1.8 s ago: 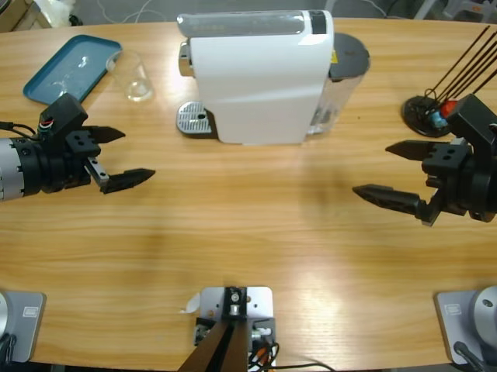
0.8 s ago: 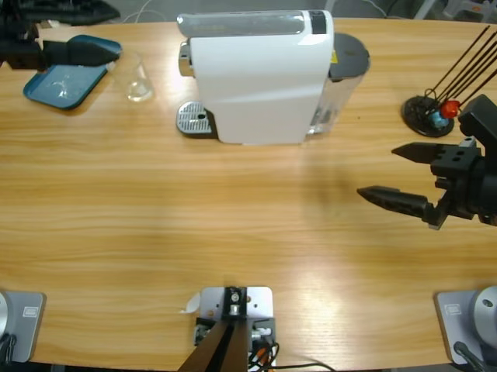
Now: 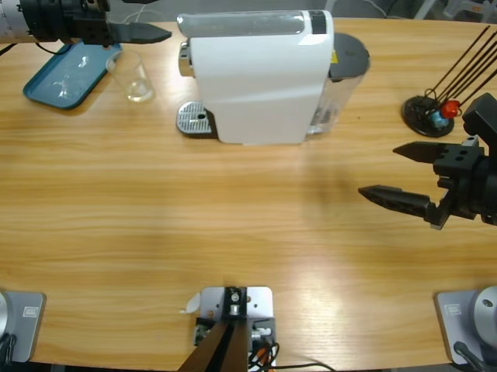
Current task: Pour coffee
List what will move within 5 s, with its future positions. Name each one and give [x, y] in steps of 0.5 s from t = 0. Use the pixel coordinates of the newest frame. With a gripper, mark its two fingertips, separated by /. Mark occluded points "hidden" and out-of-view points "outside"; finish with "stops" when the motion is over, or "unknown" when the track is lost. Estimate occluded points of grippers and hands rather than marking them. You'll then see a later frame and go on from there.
silver coffee machine lid: [241, 24] [241, 24] [241, 22] [296, 8] stops
left gripper: [172, 34]/[162, 0] [181, 28]/[182, 2] [184, 22]/[185, 14] outside [102, 14]/[97, 8] [71, 94]/[62, 89] [81, 99]/[51, 86] [89, 102]/[46, 84] stops
right gripper: [358, 189]/[393, 150] [358, 189]/[393, 150] [358, 189]/[393, 150] [358, 189]/[392, 150] [382, 160]/[412, 128] [424, 117]/[460, 108] [427, 111]/[454, 104] [429, 109]/[450, 103] [429, 110]/[449, 104] [429, 110]/[448, 103] [434, 110]/[450, 103]

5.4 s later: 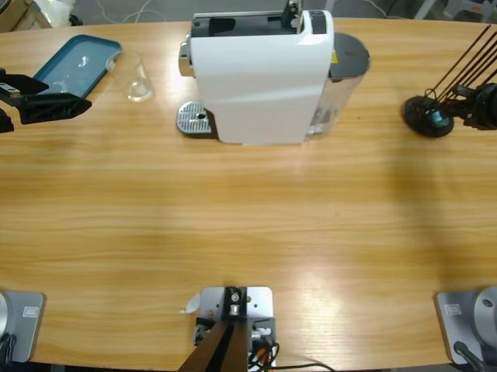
red coffee capsule: [450, 109] [465, 93] [495, 61] hidden [396, 53] [219, 21] [186, 17] [203, 12] [210, 16] hidden hidden
left gripper: [92, 104]/[49, 86] [92, 104]/[50, 86] [94, 104]/[51, 85] [95, 106]/[52, 86] [100, 115]/[58, 92] stops
right gripper: [440, 111]/[451, 104] [443, 109]/[453, 102] outside outside [394, 74]/[407, 36] [226, 43]/[235, 5] [195, 29]/[193, 7] [211, 22]/[209, 5] [218, 28]/[215, 7] outside outside

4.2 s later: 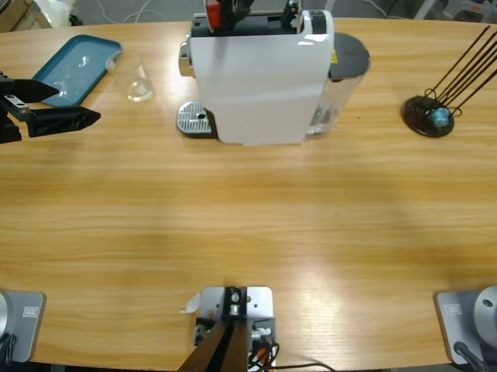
silver coffee machine lid: [296, 8] [296, 8] [296, 8] [296, 8] [296, 8] [296, 8] [296, 8] [294, 8] [289, 6] [278, 5] [261, 4]
left gripper: [101, 115]/[60, 92] [101, 116]/[60, 92] [102, 116]/[60, 92] [102, 117]/[61, 93] [104, 119]/[64, 94] [106, 121]/[66, 96] [109, 123]/[68, 98] [110, 124]/[69, 99] [113, 126]/[73, 101] [115, 126]/[75, 102] [117, 129]/[77, 103]

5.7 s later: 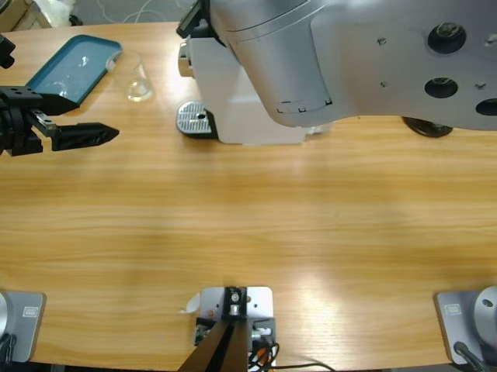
silver coffee machine lid: [237, 4] [237, 10] [238, 16] [239, 20] [241, 24] stops
left gripper: [120, 132]/[80, 106] [121, 133]/[82, 107] [122, 134]/[82, 108] [123, 135]/[84, 109] [121, 130]/[81, 105] [108, 100]/[66, 79] [95, 70]/[50, 54] [106, 55]/[62, 43] [132, 58]/[96, 47] [134, 56]/[101, 46] [139, 59]/[110, 50]
right gripper: outside outside outside outside outside outside outside [415, 153]/[465, 105] [394, 141]/[443, 97] [387, 139]/[435, 97] [385, 140]/[435, 97]

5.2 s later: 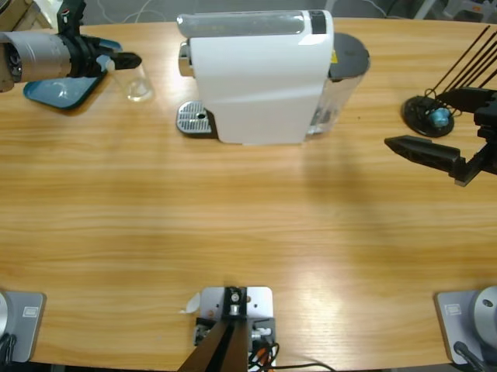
clear cup: [130, 76] [130, 76] [128, 76] [144, 82] [160, 89] [179, 96] [186, 100] stops
left gripper: [141, 60]/[113, 51] [148, 74]/[124, 64] [147, 76]/[124, 67] [162, 88]/[138, 72] [178, 98]/[152, 77] [195, 103]/[172, 83] [204, 114]/[180, 92] [182, 117]/[155, 90] [136, 137]/[107, 107] [118, 155]/[89, 125] [123, 159]/[94, 131]
right gripper: [384, 140]/[435, 97] [384, 140]/[434, 97] [383, 139]/[433, 96] [381, 142]/[431, 99] [379, 144]/[429, 101] [379, 143]/[429, 101] [379, 142]/[429, 100] [376, 143]/[426, 101] [389, 123]/[431, 87] [391, 60]/[408, 38] outside

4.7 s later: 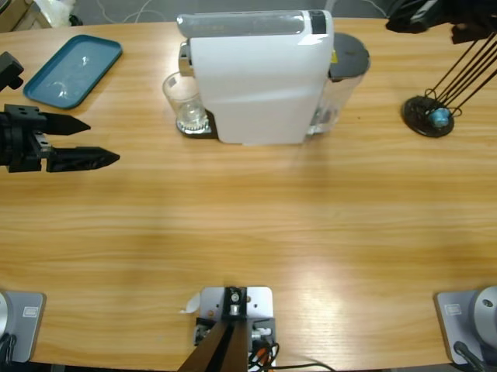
left gripper: [120, 157]/[91, 128] [125, 160]/[96, 132] [128, 162]/[100, 135] [130, 163]/[101, 136] [132, 164]/[103, 137] [133, 163]/[104, 137] [134, 163]/[105, 137] [135, 165]/[106, 138] [134, 163]/[105, 134] [127, 151]/[97, 117] [126, 154]/[95, 114]
right gripper: [386, 26]/[390, 12] outside [312, 7]/[310, 2] [313, 9]/[310, 2] [314, 11]/[309, 2] [314, 13]/[307, 3] [315, 12]/[308, 3] outside [395, 91]/[415, 69] [360, 167]/[402, 118] [358, 166]/[399, 119]

